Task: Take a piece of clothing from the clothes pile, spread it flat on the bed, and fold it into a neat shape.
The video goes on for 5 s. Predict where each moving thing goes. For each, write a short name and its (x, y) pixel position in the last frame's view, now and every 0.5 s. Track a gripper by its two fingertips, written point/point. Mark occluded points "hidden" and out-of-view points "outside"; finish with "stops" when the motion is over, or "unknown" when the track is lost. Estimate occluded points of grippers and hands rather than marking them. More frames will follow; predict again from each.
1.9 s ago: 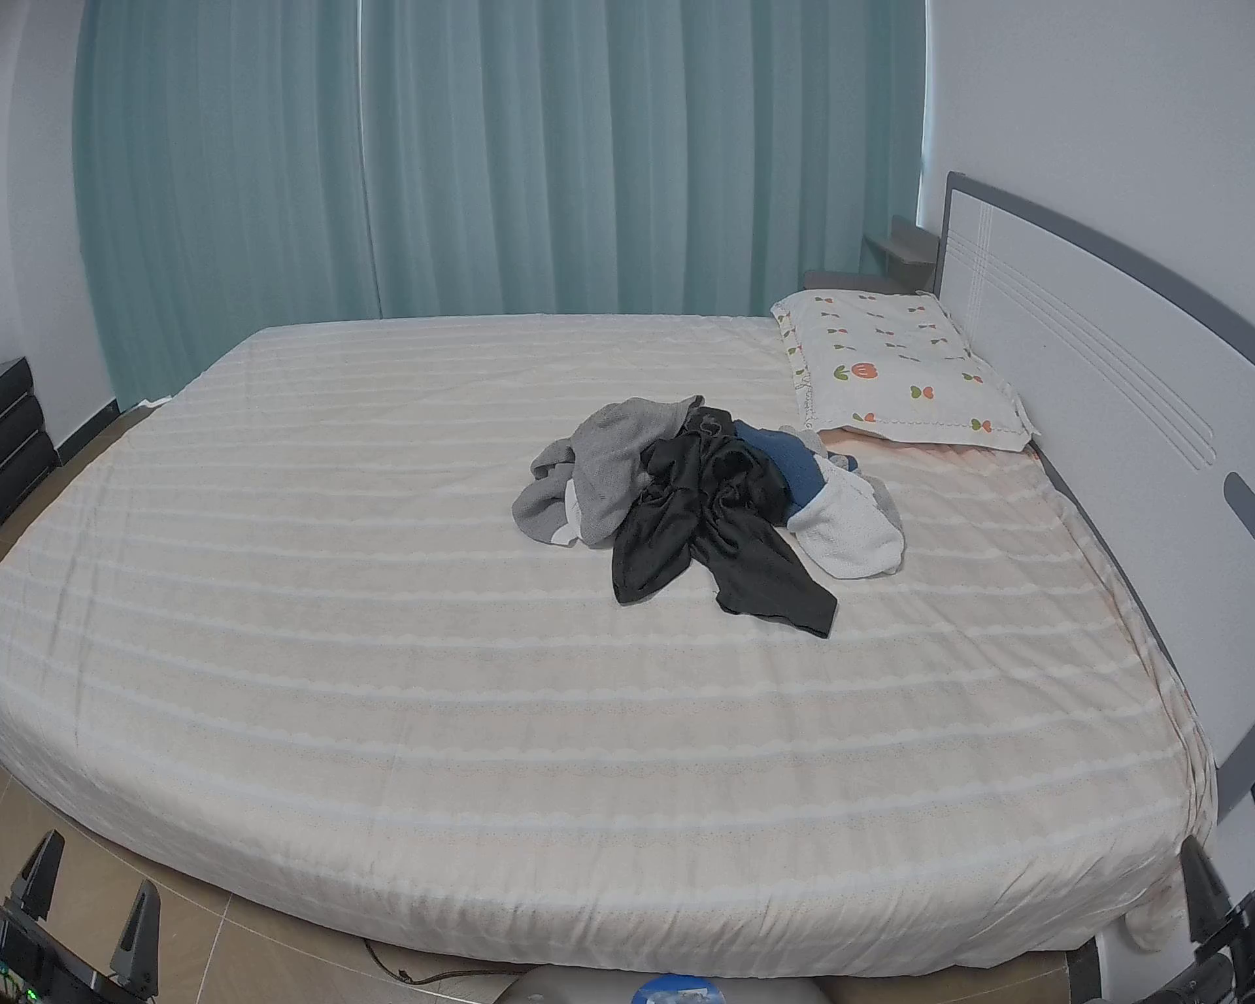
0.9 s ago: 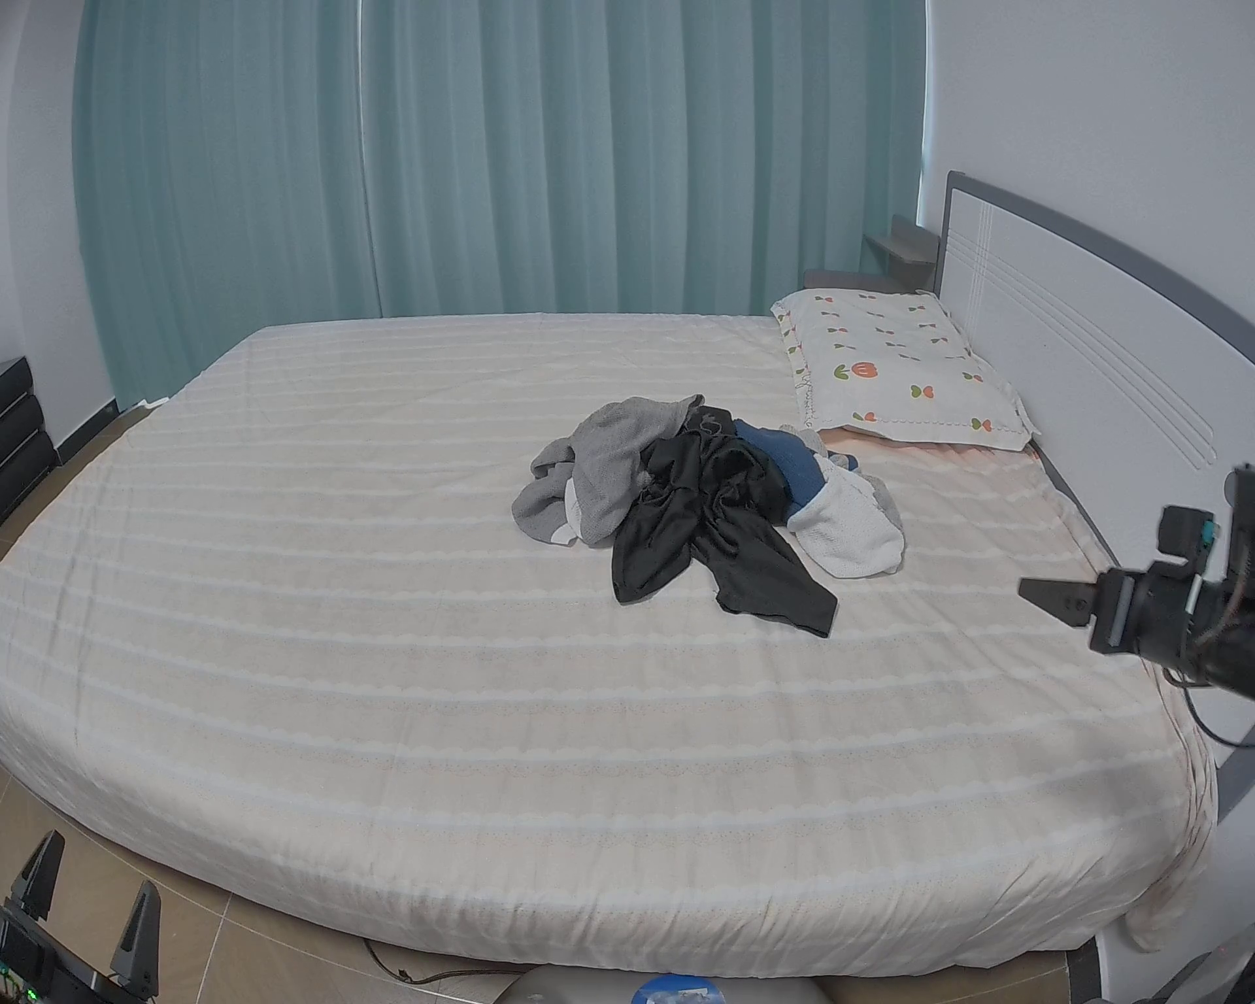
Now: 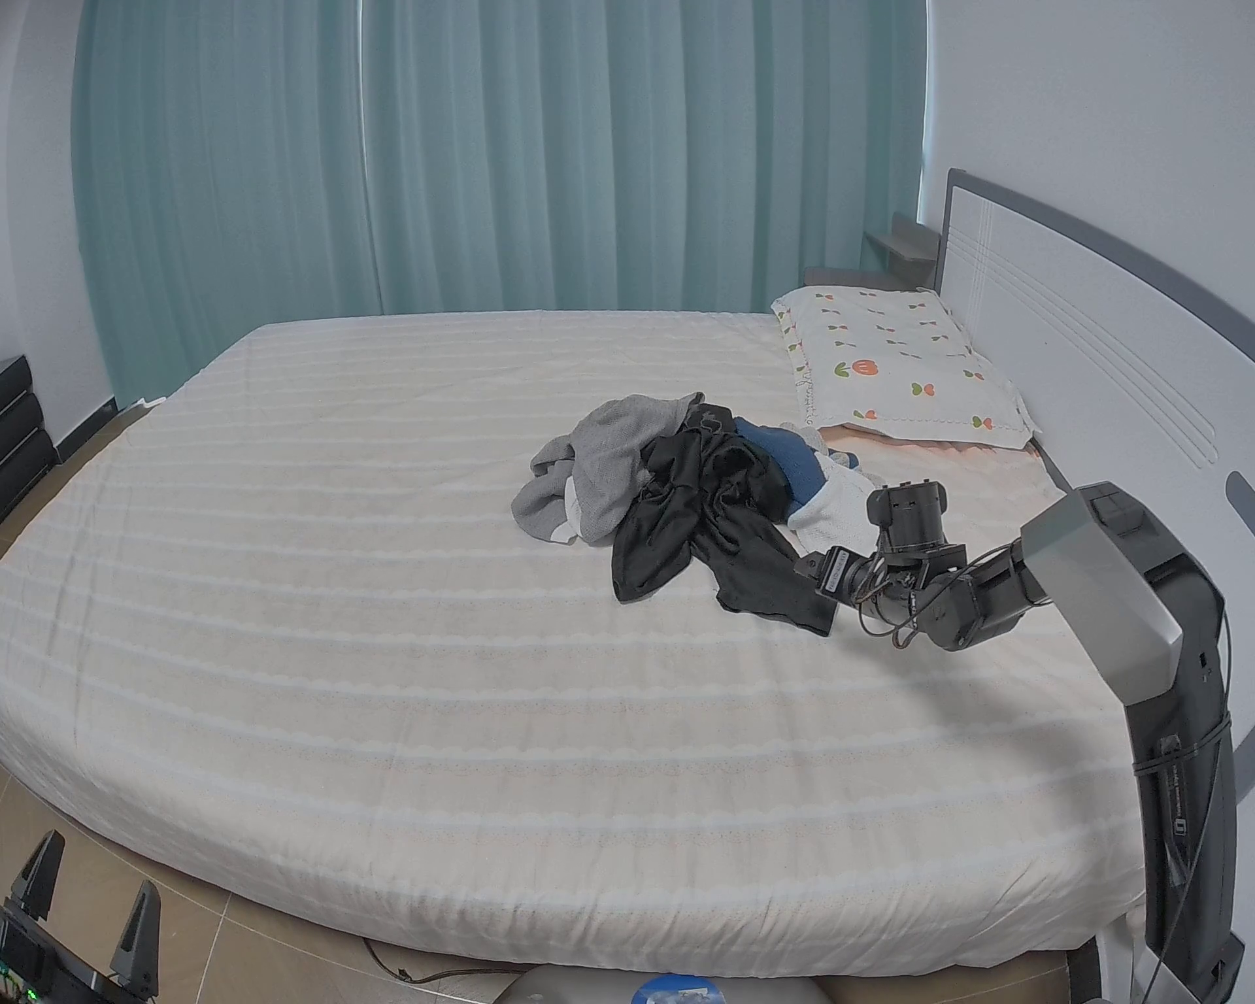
black T-shirt: (714, 531) (714, 531) (714, 531) (714, 531) (720, 539) (756, 541) (794, 541) (800, 533) stops
robot's left gripper: (62, 836)/(151, 885) (62, 836)/(151, 885) (62, 836)/(151, 885) (62, 836)/(151, 885) (62, 836)/(151, 885) (21, 795)/(101, 849) (62, 666)/(140, 719) (298, 638)/(396, 672) (522, 665)/(616, 679) (612, 657)/(696, 662) (645, 653)/(650, 653)
robot's right gripper: (801, 559)/(867, 590) (781, 575)/(842, 609) (771, 575)/(820, 603) (801, 587)/(804, 590) (815, 589)/(818, 593) (884, 443)/(886, 448) (914, 315)/(916, 322) (908, 280)/(910, 287) (904, 259)/(907, 266) (903, 253)/(906, 260) (901, 263)/(904, 270)

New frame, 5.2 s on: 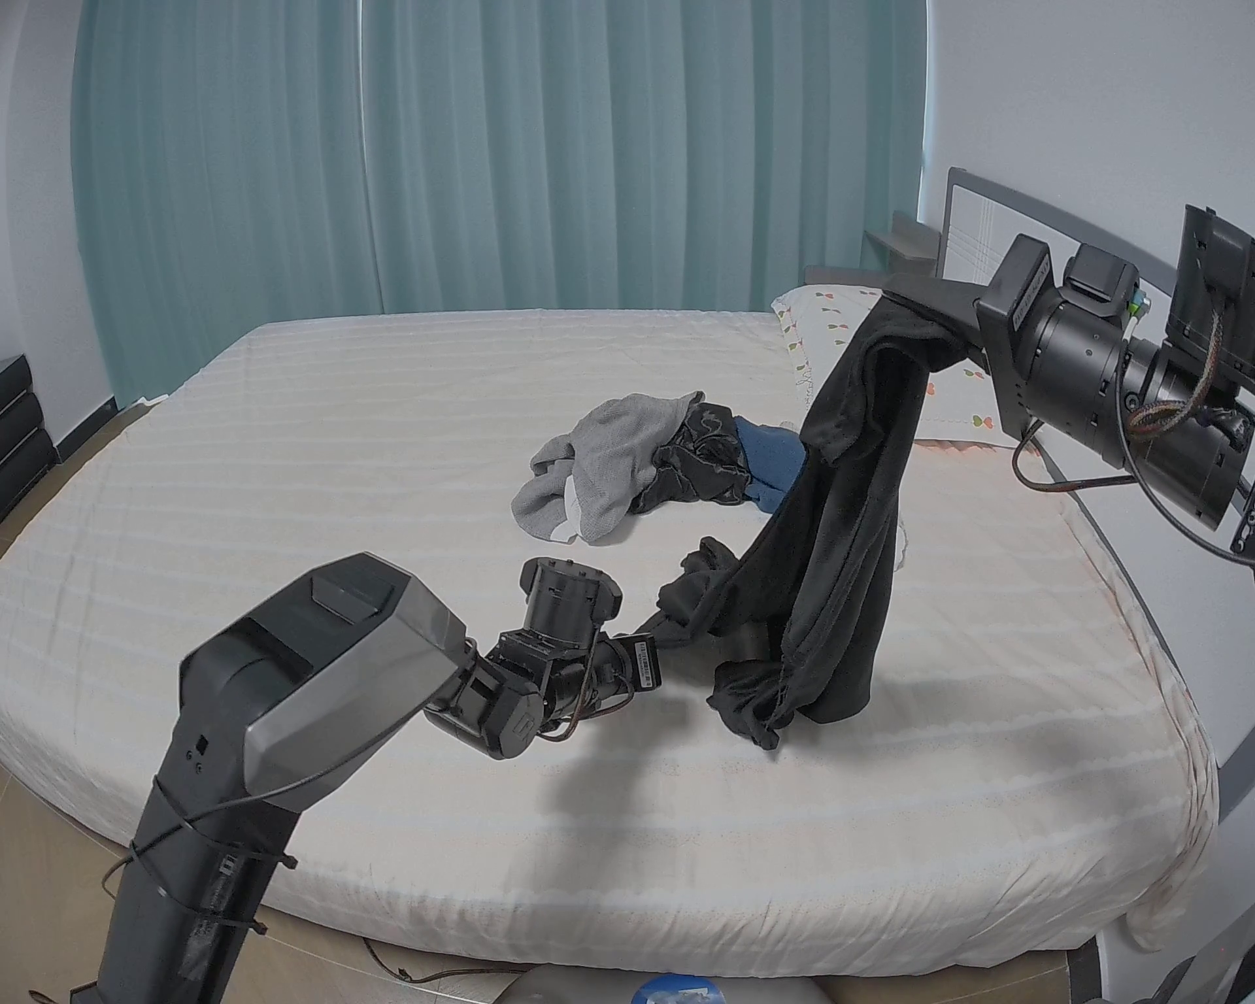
black T-shirt: (804, 543) (782, 604) (735, 512) (722, 618) (700, 675) (698, 669) (700, 653) (713, 643) (741, 633) (760, 629) (760, 625)
robot's left gripper: (631, 654)/(635, 653) (577, 588)/(582, 586) (500, 415)/(505, 410) (504, 535)/(509, 531) (540, 636)/(544, 632) (539, 649)/(543, 645) (528, 631)/(532, 627) (511, 613)/(515, 609) (493, 598)/(496, 593) (472, 581)/(476, 576) (459, 568)/(463, 563)
robot's right gripper: (899, 275)/(902, 282) (876, 351)/(879, 357) (885, 192)/(888, 199) (841, 444)/(845, 449) (812, 531)/(816, 536) (805, 547)/(808, 552) (808, 544)/(812, 548) (823, 523)/(827, 528) (840, 497)/(844, 502) (845, 466)/(849, 471) (850, 457)/(853, 462)

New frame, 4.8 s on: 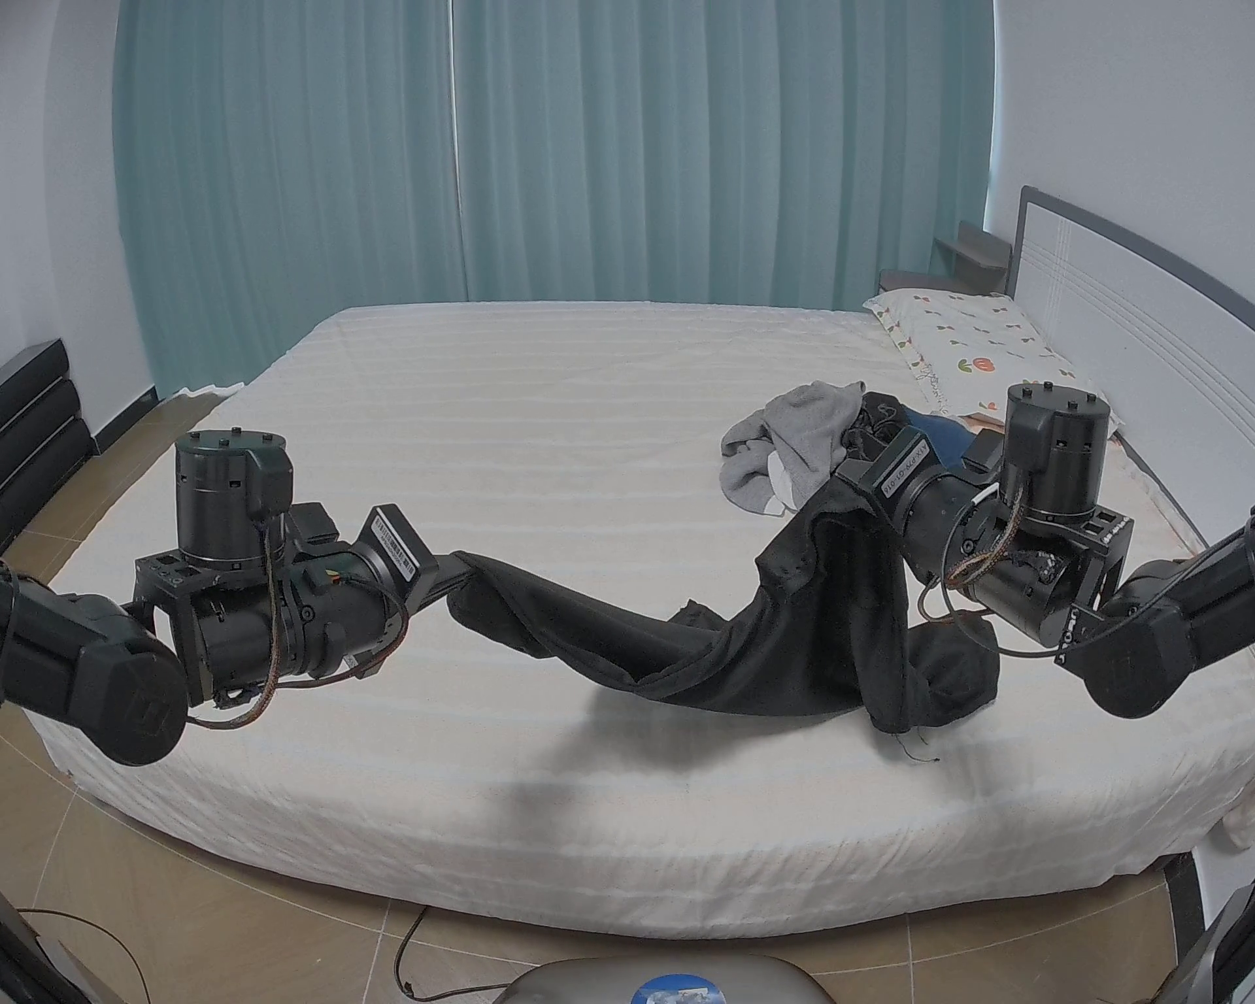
black T-shirt: (761, 625) (759, 625) (750, 628) (744, 606) (739, 548) (735, 490) (724, 505) (711, 575) (706, 663) (702, 724) (700, 742)
robot's left gripper: (465, 572)/(468, 567) (444, 560)/(448, 555) (438, 557)/(441, 552) (429, 584)/(432, 578) (403, 613)/(406, 607) (318, 382)/(321, 374) (399, 313)/(403, 306) (448, 380)/(452, 375) (485, 467)/(488, 463) (492, 554)/(536, 496) (460, 613)/(513, 544)
robot's right gripper: (850, 459)/(853, 464) (849, 455)/(852, 460) (842, 454)/(846, 459) (867, 475)/(870, 480) (941, 450)/(944, 456) (1107, 105)/(1108, 114) (984, 127)/(987, 133) (927, 222)/(930, 227) (883, 344)/(886, 348) (846, 442)/(883, 480) (863, 493)/(918, 543)

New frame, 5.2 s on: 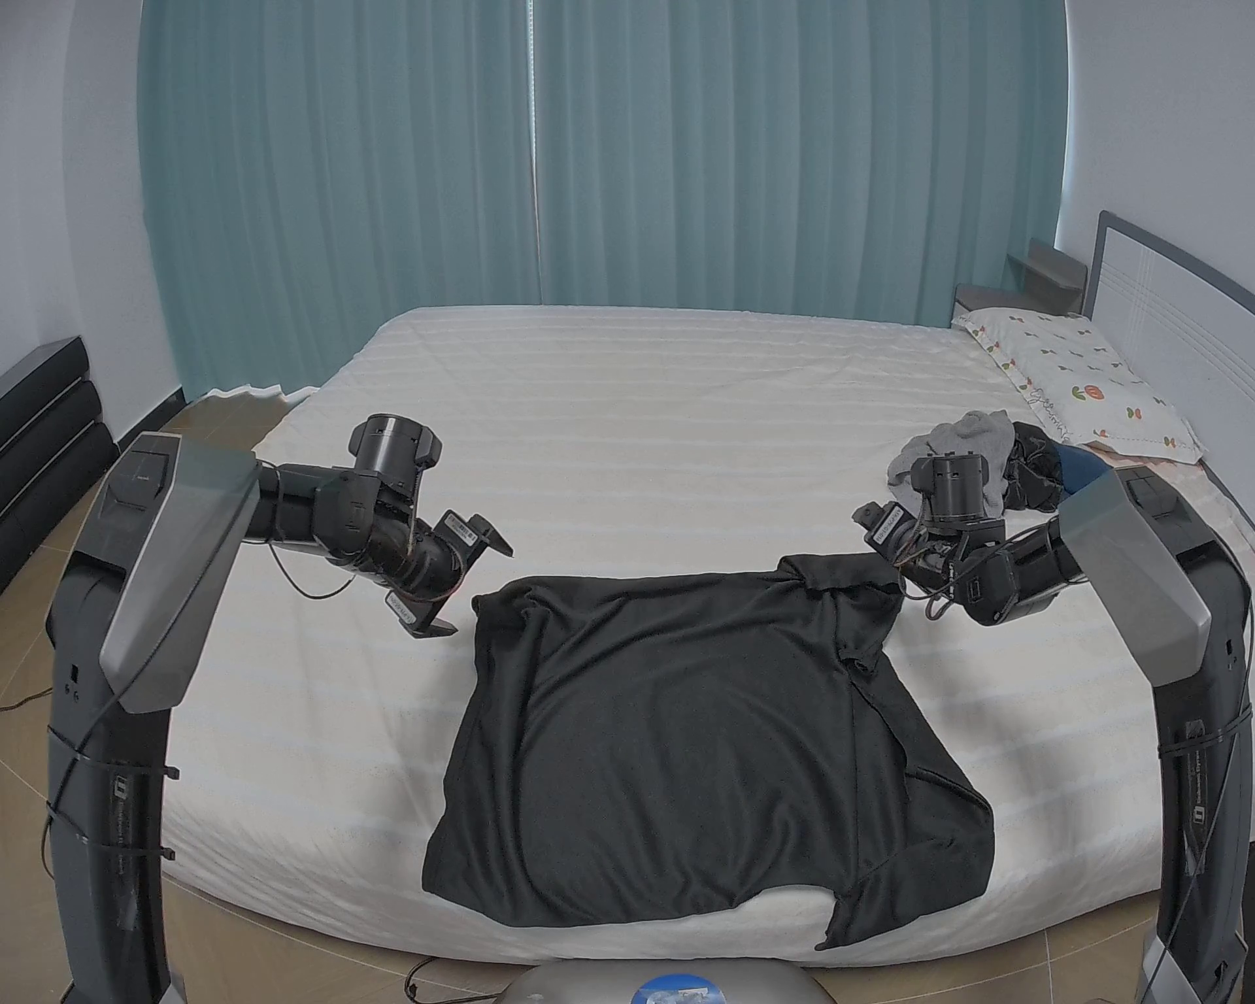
robot's left gripper: (451, 631)/(504, 560) (433, 681)/(485, 604) (433, 708)/(479, 628) (437, 720)/(483, 639) (436, 726)/(483, 646) (437, 733)/(484, 654) (437, 735)/(485, 657) stops
robot's right gripper: (865, 513)/(920, 562) (873, 544)/(929, 594) (844, 603)/(896, 655) (849, 594)/(887, 637) (895, 592)/(898, 595) (927, 547)/(930, 550) (908, 517)/(957, 551) (908, 572)/(961, 607) (930, 673)/(984, 685) (926, 721)/(983, 714) (976, 731)/(980, 730)

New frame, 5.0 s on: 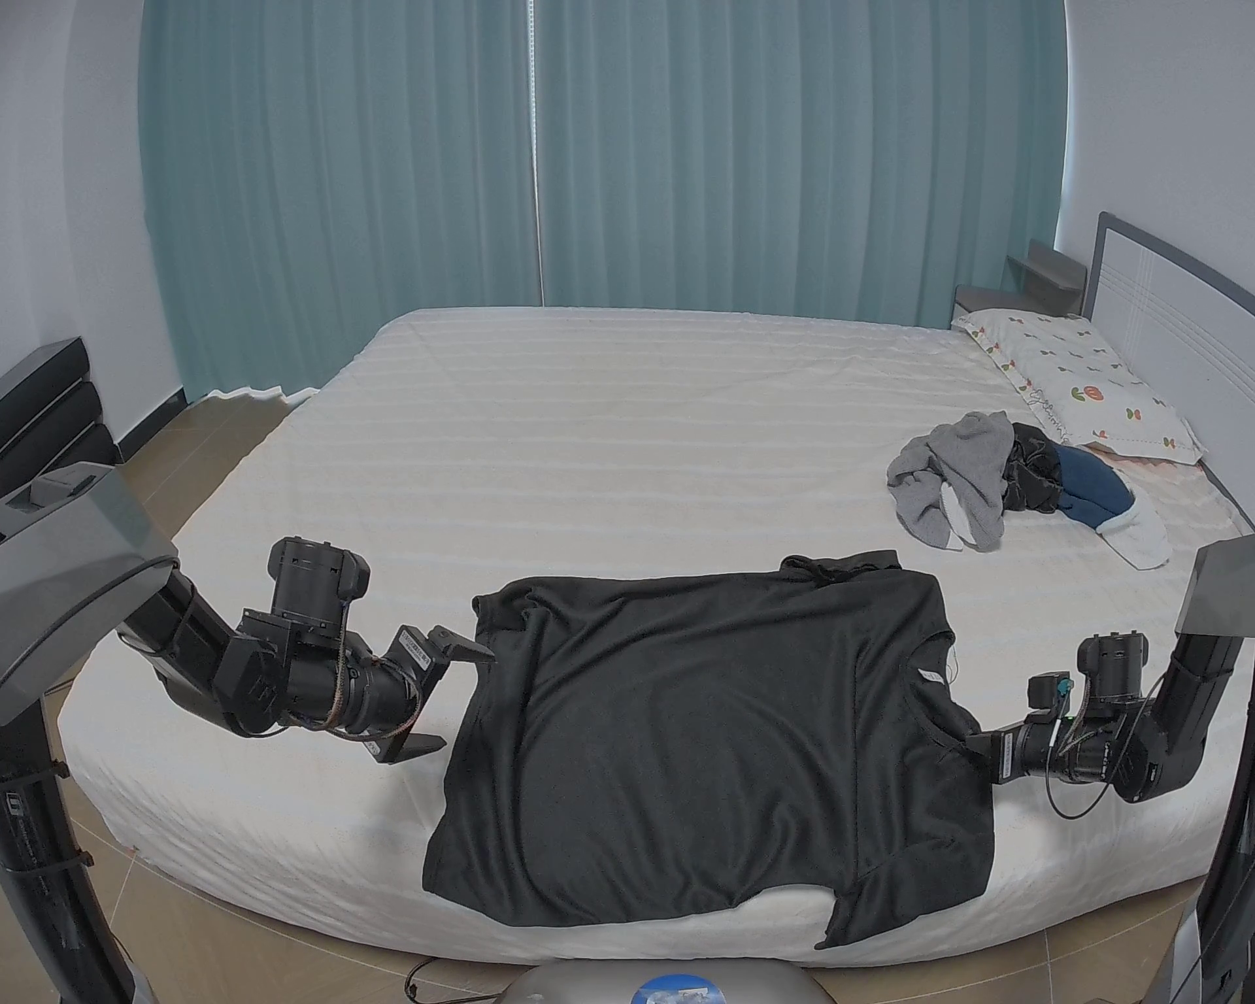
black T-shirt: (716, 739) (722, 739) (726, 739) (726, 739) (725, 723) (716, 702) (680, 705) (655, 710) (657, 712) (706, 714) (717, 740)
robot's right gripper: (976, 731)/(980, 730) (1012, 737)/(1016, 737) (1036, 735)/(1049, 733) (1010, 694)/(1056, 714) (996, 648)/(1030, 694) (997, 649)/(1031, 696) (984, 656)/(1024, 702) (966, 670)/(1009, 713) stops

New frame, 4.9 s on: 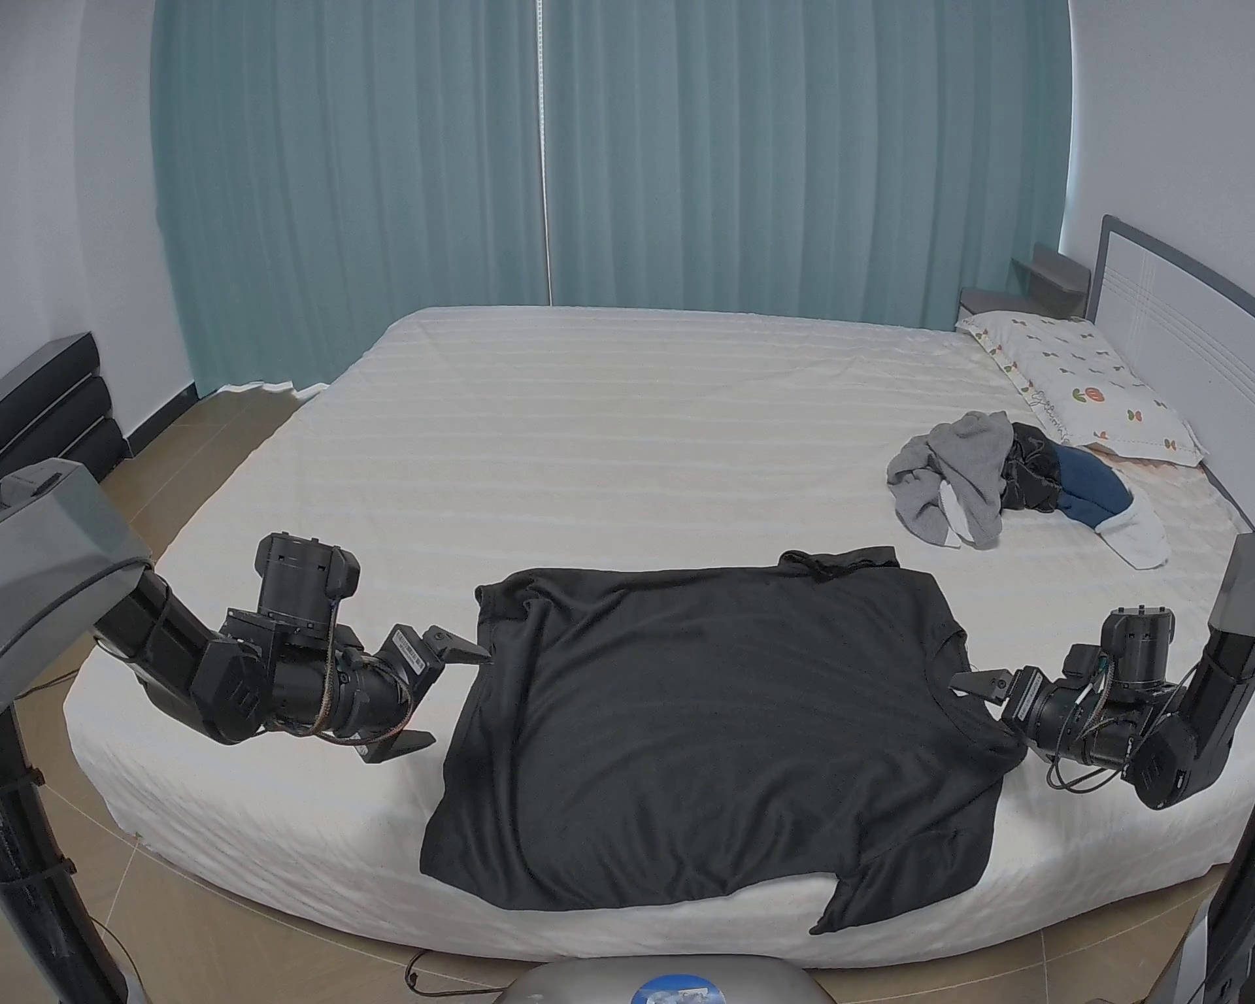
black T-shirt: (720, 731) (706, 775) (706, 779) (706, 779) (706, 779) (697, 767) (688, 755) (689, 757) (693, 758) (696, 752) (699, 746)
robot's left gripper: (434, 737)/(487, 660) (434, 726)/(488, 650) (437, 643)/(487, 571) (446, 627)/(497, 571) (469, 620)/(477, 613) (447, 562)/(450, 559) (432, 540)/(435, 537) (433, 554)/(436, 551) (435, 556)/(439, 553) (441, 557)/(445, 554) (445, 575)/(458, 564)
robot's right gripper: (959, 673)/(1003, 715) (958, 672)/(1003, 714) (958, 670)/(1002, 712) (951, 666)/(996, 707) (937, 634)/(986, 676) (915, 578)/(965, 624) (907, 553)/(956, 596) (895, 573)/(934, 606) (922, 550)/(924, 553) (939, 508)/(941, 511) (926, 531)/(929, 534)

